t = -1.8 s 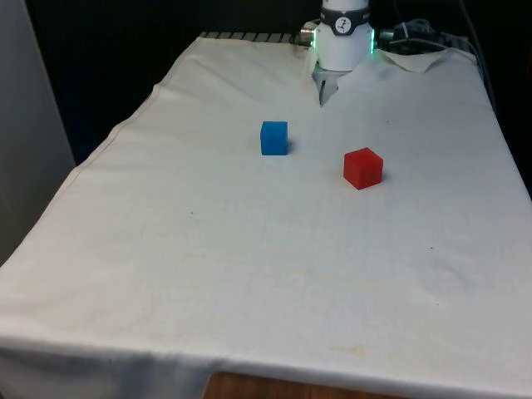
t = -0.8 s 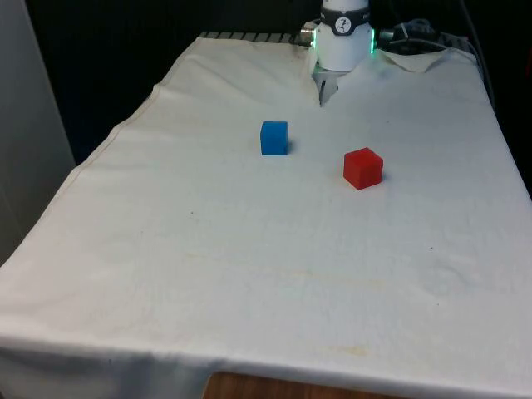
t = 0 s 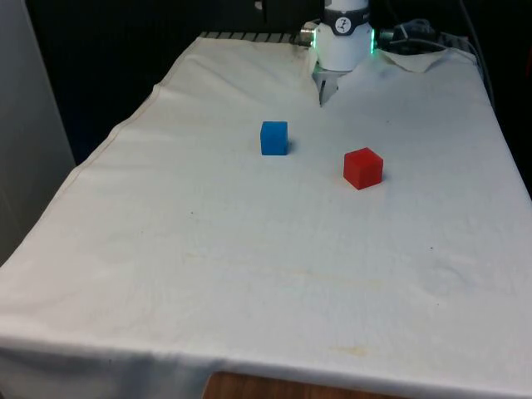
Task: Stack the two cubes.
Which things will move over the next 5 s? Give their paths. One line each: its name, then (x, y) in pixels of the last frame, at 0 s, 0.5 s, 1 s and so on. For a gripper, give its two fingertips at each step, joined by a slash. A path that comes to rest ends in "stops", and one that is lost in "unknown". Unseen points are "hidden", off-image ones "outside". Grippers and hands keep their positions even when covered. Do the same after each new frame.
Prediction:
robot gripper: (264, 22)/(322, 22) (262, 28)/(318, 30) (259, 35)/(315, 37) (257, 42)/(312, 43) (255, 55)/(308, 57) (253, 70)/(306, 72) (251, 88)/(302, 89) (252, 102)/(301, 101) (253, 111)/(302, 109) (252, 121)/(300, 120) (247, 127)/(294, 127)

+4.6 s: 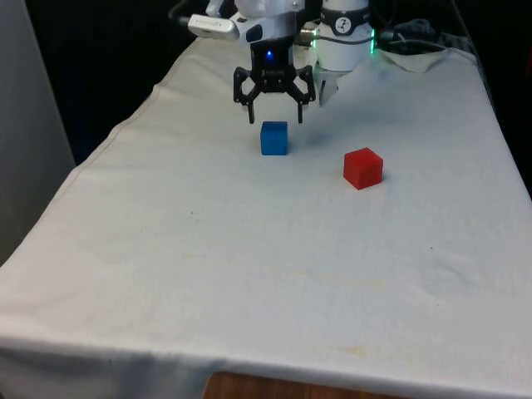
blue cube: (274, 138) (274, 138) (271, 138) (258, 138) (257, 134) (260, 127) (266, 119) (272, 111) (289, 107) (314, 106) (336, 106)
robot gripper: (252, 123)/(300, 122) (246, 128)/(293, 128) (239, 135)/(286, 136) (244, 145)/(274, 145) (243, 141)/(274, 142) (246, 135)/(277, 135) (252, 128)/(284, 127) (257, 120)/(290, 118) (273, 117)/(307, 115) (297, 117)/(331, 114) (319, 117)/(354, 114)

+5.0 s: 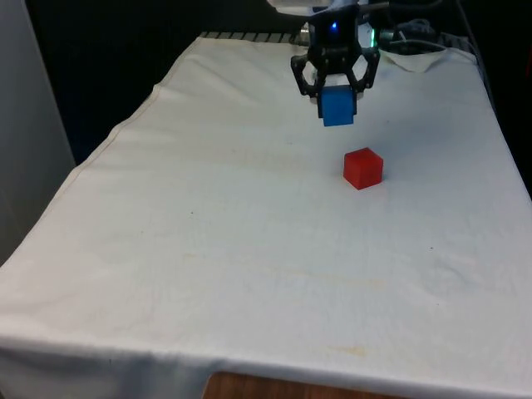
blue cube: (338, 106) (356, 105) (374, 105) (379, 113) (380, 123) (380, 130) (380, 134) (379, 140) (377, 145) stops
robot gripper: (320, 117)/(355, 114) (337, 117)/(373, 113) (354, 117)/(390, 113) (359, 125)/(395, 120) (360, 134)/(396, 130) (361, 142)/(396, 137) (361, 146)/(396, 142) (356, 146)/(400, 141) (349, 137)/(405, 132) (348, 124)/(405, 120) (347, 115)/(406, 111)

